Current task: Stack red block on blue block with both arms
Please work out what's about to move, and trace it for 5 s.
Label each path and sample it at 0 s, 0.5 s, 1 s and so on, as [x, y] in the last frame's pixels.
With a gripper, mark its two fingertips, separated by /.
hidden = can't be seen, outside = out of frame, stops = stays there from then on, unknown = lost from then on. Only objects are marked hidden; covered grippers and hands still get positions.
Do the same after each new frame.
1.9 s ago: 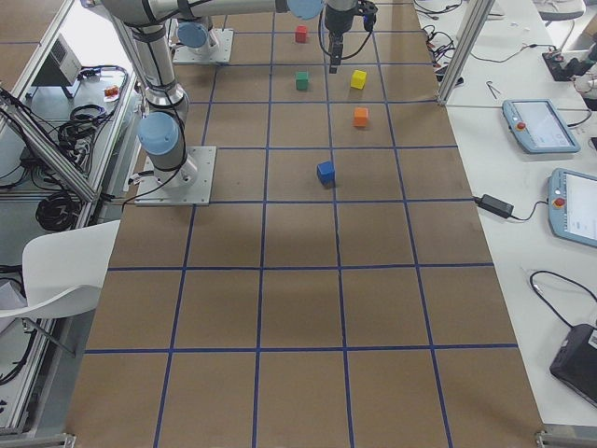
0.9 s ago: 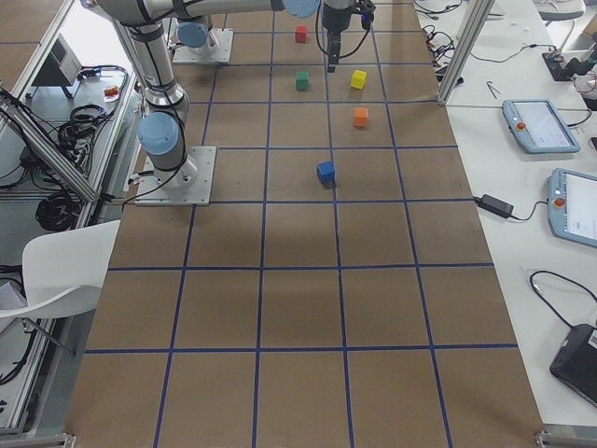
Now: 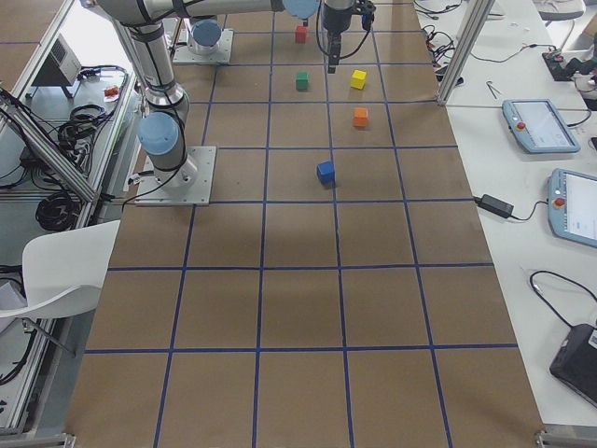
red block: [301, 35] [301, 35] [300, 35] [310, 33] [322, 31] [320, 60] [317, 91] [316, 105] stops
robot's left gripper: [309, 15]/[307, 26] [305, 25]/[300, 35] [304, 28]/[300, 36] [310, 22]/[307, 29] [326, 27]/[325, 33] [326, 67]/[326, 74] [318, 93]/[319, 100] [317, 96]/[317, 105] [330, 62]/[332, 75] [336, 11]/[339, 23] outside
robot's right gripper: [331, 54]/[331, 73] [331, 54]/[331, 73] [331, 54]/[331, 73] [331, 54]/[331, 73] [330, 54]/[330, 73] [330, 54]/[330, 73] [330, 54]/[330, 73] [330, 54]/[331, 73] [329, 54]/[328, 73] [324, 63]/[325, 81] [322, 77]/[325, 93]

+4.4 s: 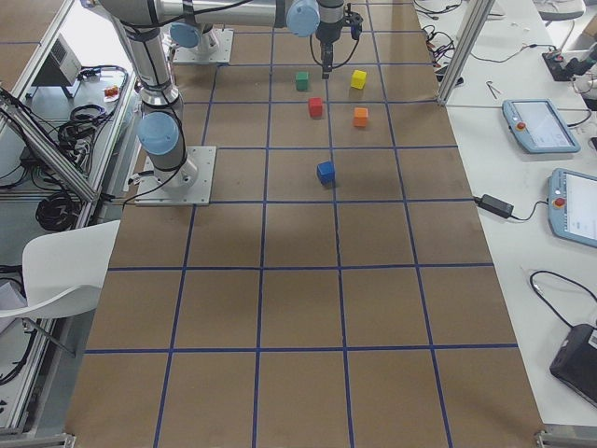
red block: [315, 107] [315, 107] [315, 107] [315, 107] [316, 109] [322, 119] [329, 129] [328, 149] [326, 161] stops
robot's left gripper: [336, 17]/[339, 28] outside outside outside outside stops
robot's right gripper: [324, 61]/[325, 79] [322, 75]/[325, 92] [324, 93]/[327, 108] [318, 100]/[321, 114] [319, 105]/[321, 114] [324, 104]/[326, 113] [333, 121]/[336, 131] [329, 147]/[335, 158] [329, 158]/[335, 168] stops

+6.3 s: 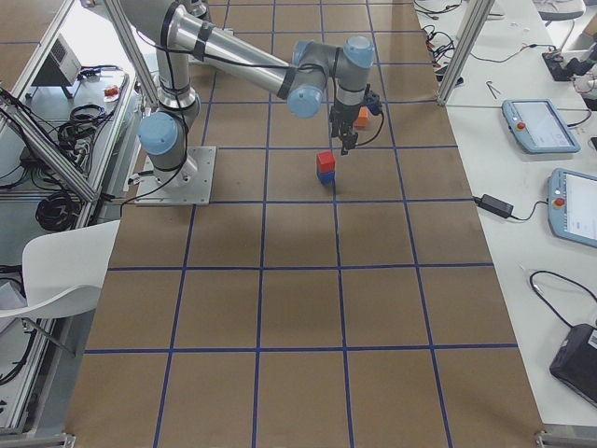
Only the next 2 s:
robot's right gripper: [335, 138]/[344, 154] [330, 83]/[336, 99] [324, 65]/[328, 81] [329, 57]/[332, 74] [335, 54]/[337, 71]

